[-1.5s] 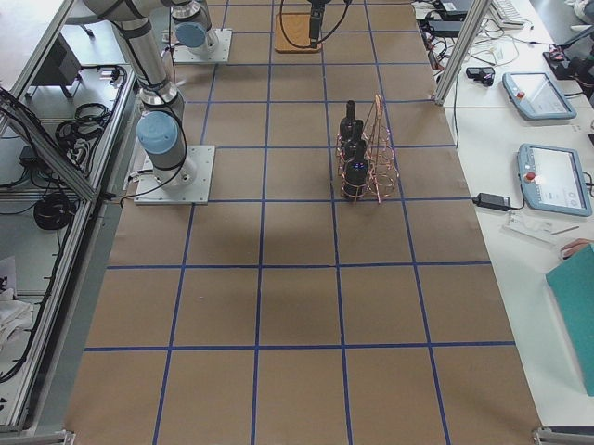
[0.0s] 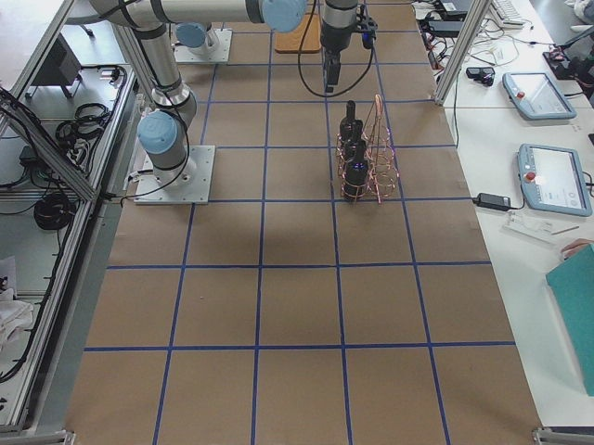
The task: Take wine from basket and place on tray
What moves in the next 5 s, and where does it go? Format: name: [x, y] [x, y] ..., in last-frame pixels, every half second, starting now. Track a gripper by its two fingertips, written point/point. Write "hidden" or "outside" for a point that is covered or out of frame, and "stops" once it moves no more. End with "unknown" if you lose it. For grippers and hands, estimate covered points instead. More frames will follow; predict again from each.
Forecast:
dark wine bottle: [354, 152] [354, 152] [354, 152] [354, 152] [354, 152] [353, 148] [351, 131] [338, 107] [315, 77] [301, 60] [303, 64]
robot's right gripper: [328, 70]/[329, 91] [342, 108]/[344, 129] [348, 118]/[350, 138] [353, 124]/[355, 143] [355, 128]/[356, 143] [355, 132]/[356, 140] [356, 115]/[357, 123] [331, 67]/[331, 74] [301, 32]/[299, 38] [301, 31]/[299, 36] [304, 38]/[302, 43]

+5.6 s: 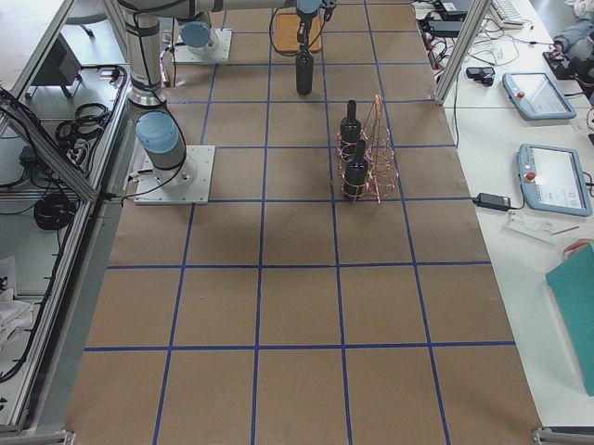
robot's left gripper: outside outside outside outside outside/[301, 9] [309, 22]/[304, 34] [311, 38]/[305, 49] [310, 44]/[305, 53] [307, 46]/[303, 54] [304, 49]/[302, 54] [309, 33]/[307, 37]
robot's right gripper: [304, 46]/[302, 51] [304, 44]/[301, 52] [317, 32]/[313, 48] [327, 44]/[330, 61] [314, 51]/[318, 68] stops

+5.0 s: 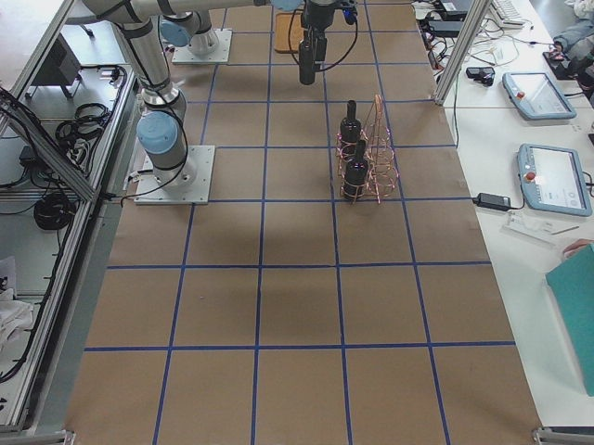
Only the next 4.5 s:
dark wine bottle: [307, 58] [305, 38] [304, 18] [301, 9] [299, 11] [298, 14] stops
robot's left gripper: [309, 31]/[307, 36] outside outside outside outside outside outside outside outside outside

